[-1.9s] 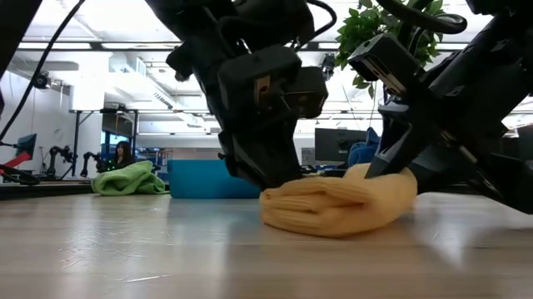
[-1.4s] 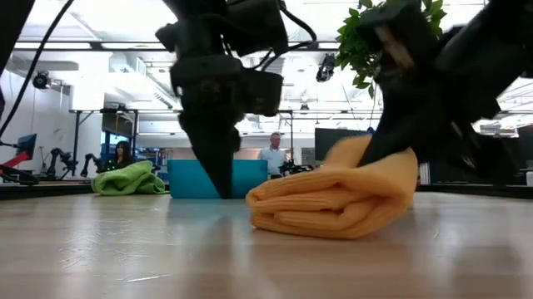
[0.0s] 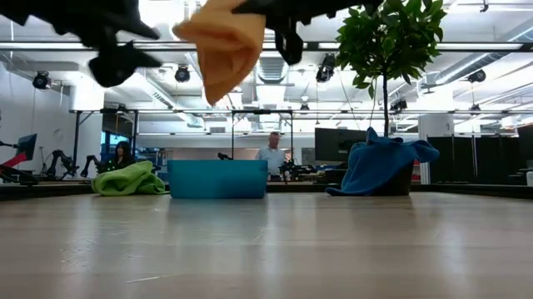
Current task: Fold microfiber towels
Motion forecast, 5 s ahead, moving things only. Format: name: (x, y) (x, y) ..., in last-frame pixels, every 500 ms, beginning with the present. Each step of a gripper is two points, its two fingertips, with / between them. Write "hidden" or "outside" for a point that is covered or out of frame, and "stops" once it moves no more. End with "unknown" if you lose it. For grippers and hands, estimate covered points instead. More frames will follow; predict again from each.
orange microfiber towel: (223, 42) hidden (208, 2) (215, 2) (231, 3) (226, 6) (233, 15) (236, 25) (235, 27) (234, 22) (232, 42)
robot's left gripper: (160, 65)/(158, 41) (189, 22)/outside outside outside outside outside outside (236, 10)/outside (242, 25)/outside (237, 7)/(236, 5) (234, 31)/(234, 31)
robot's right gripper: (233, 25)/(234, 26) outside outside outside outside outside outside outside/(241, 1) outside/(241, 1) (241, 0)/(242, 3) outside/(271, 4)

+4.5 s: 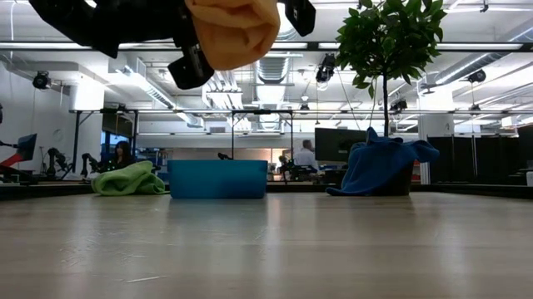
orange microfiber towel: (234, 22) (232, 42) (225, 81) (239, 130) (240, 141) (239, 143) (236, 146) (236, 158) stops
robot's left gripper: (237, 7)/(236, 5) (234, 31)/(234, 31) (227, 76)/(227, 76) (239, 125)/(239, 125) (240, 152)/(240, 152) (241, 142)/(241, 142) (241, 136)/(241, 136) (241, 158)/(241, 158) (240, 172)/(245, 166) (240, 168)/(254, 149) (234, 160)/(248, 143)
robot's right gripper: (241, 0)/(242, 3) outside/(271, 4) outside outside outside outside outside stops

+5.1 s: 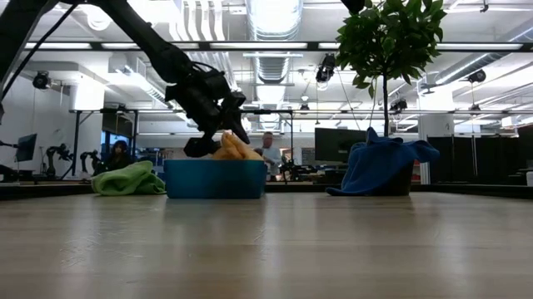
orange microfiber towel: (236, 160) (227, 164) (211, 165) (207, 169) hidden hidden hidden hidden hidden hidden hidden
robot's left gripper: (233, 161)/(247, 144) (224, 160)/(226, 158) (206, 161)/(206, 161) (195, 162)/(204, 160) (207, 153)/(213, 150) (195, 185)/(195, 185) (185, 165)/(185, 165) (204, 150)/(204, 150) (215, 177)/(215, 177) (219, 175)/(219, 175) (209, 107)/(209, 107)

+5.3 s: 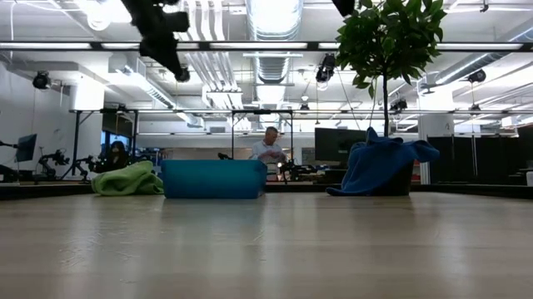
green microfiber towel: (128, 180) (128, 180) (127, 181) (126, 138) (74, 51) (63, 14) hidden hidden (81, 6) (129, 10) (103, 5)
robot's left gripper: (181, 77)/(181, 77) (162, 137)/(166, 137) (141, 175)/(144, 175) (143, 86)/(143, 86) outside outside outside outside outside outside outside
robot's right gripper: outside/(292, 2) outside outside outside outside outside outside outside outside outside outside

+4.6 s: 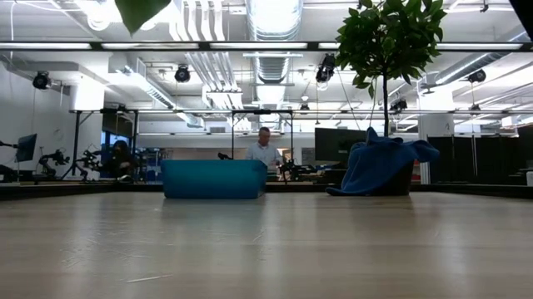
green microfiber towel: (140, 11) (93, 3) (130, 9) (113, 6) (121, 8) (123, 9) (134, 9) (134, 9) (142, 9) (153, 8) (149, 8)

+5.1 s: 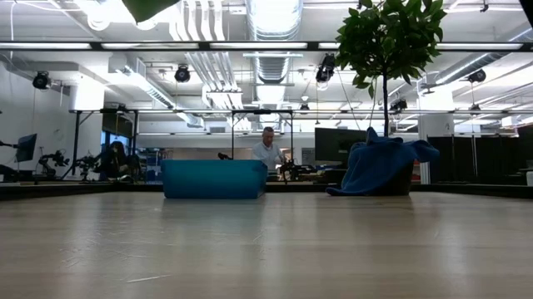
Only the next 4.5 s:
green microfiber towel: (148, 7) (200, 17) (390, 38) (409, 79) (408, 97) (445, 100) (380, 105) (335, 107) (300, 108) (276, 103)

